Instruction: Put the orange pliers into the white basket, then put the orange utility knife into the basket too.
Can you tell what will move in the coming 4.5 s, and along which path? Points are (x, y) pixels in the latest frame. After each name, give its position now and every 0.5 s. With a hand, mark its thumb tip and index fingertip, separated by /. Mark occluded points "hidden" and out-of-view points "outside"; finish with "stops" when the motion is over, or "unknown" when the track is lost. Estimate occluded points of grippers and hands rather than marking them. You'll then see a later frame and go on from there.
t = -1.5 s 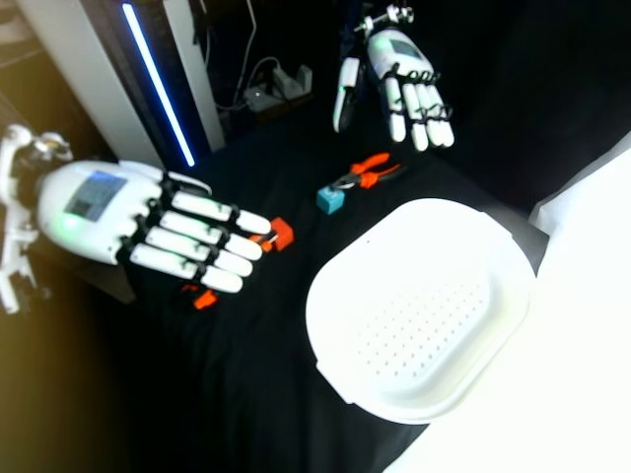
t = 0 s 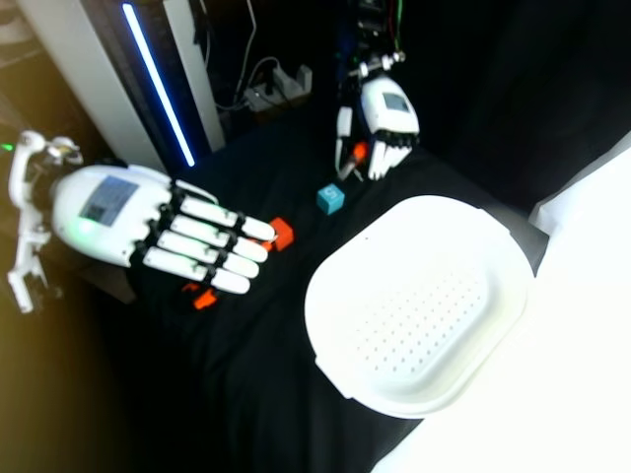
orange pliers: (366, 153) (412, 135) (414, 213) (408, 275) (408, 277) (404, 276) stops
orange and black utility knife: (225, 269) (225, 269) (225, 269) (225, 269) (225, 269) (219, 261) (224, 255) (273, 272) (322, 288) (361, 301)
left robot hand: (216, 201)/(273, 235) (217, 201)/(274, 235) (218, 203)/(276, 232) (217, 207)/(275, 233) (225, 229)/(282, 260) (218, 234)/(265, 261) (221, 233)/(259, 256) (278, 230)/(324, 251) (334, 227)/(389, 246) (380, 225)/(441, 242)
right robot hand: (339, 171)/(374, 177) (383, 175)/(432, 172) (384, 231)/(433, 255) (372, 248)/(443, 311) (387, 159)/(468, 196) (377, 127)/(458, 162) (363, 112)/(444, 151) (362, 111)/(443, 149) stops

